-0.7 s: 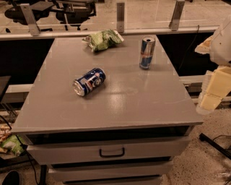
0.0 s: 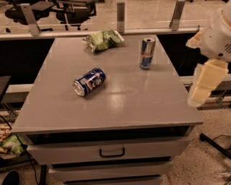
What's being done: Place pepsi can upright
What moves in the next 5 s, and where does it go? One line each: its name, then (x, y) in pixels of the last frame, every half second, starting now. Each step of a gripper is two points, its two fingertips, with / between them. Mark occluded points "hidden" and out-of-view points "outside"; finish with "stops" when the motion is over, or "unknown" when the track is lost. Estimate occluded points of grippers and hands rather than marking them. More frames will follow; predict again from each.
blue Pepsi can: (90, 82) (90, 82) (90, 82) (90, 82) (90, 82) (90, 82) (90, 82) (90, 82) (90, 82) (90, 81) (89, 75)
robot gripper with yellow fingers: (193, 104)/(182, 61) (173, 92)/(162, 54) (154, 87)/(144, 52) (137, 85)/(126, 54) (123, 85)/(110, 59) (117, 86)/(100, 62) (114, 87)/(93, 66) (112, 89)/(87, 71) (106, 89)/(85, 74) (100, 87)/(87, 76) (99, 79)/(86, 69)

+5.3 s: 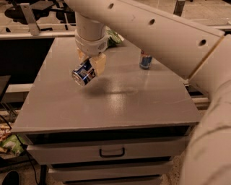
blue Pepsi can: (87, 70) (82, 64) (81, 63) (81, 61) (79, 55) (77, 50) (72, 48) (67, 47) (63, 48) (61, 49) (60, 50)
robot gripper with yellow fingers: (99, 73)/(83, 64) (93, 69)/(78, 57) (91, 68)/(76, 56) (92, 64)/(76, 54) (90, 55)/(73, 48) (86, 48)/(69, 43) (80, 44)/(63, 42) (74, 41)/(57, 43) (69, 42)/(53, 45) (66, 43)/(51, 47) (65, 44)/(51, 48)

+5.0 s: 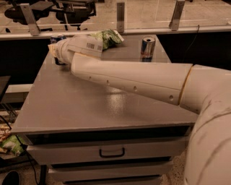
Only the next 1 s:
blue Pepsi can: (60, 50) (60, 53) (60, 55)
robot gripper with yellow fingers: (65, 44)/(51, 48) (66, 48)/(50, 53) (66, 52)/(49, 57)

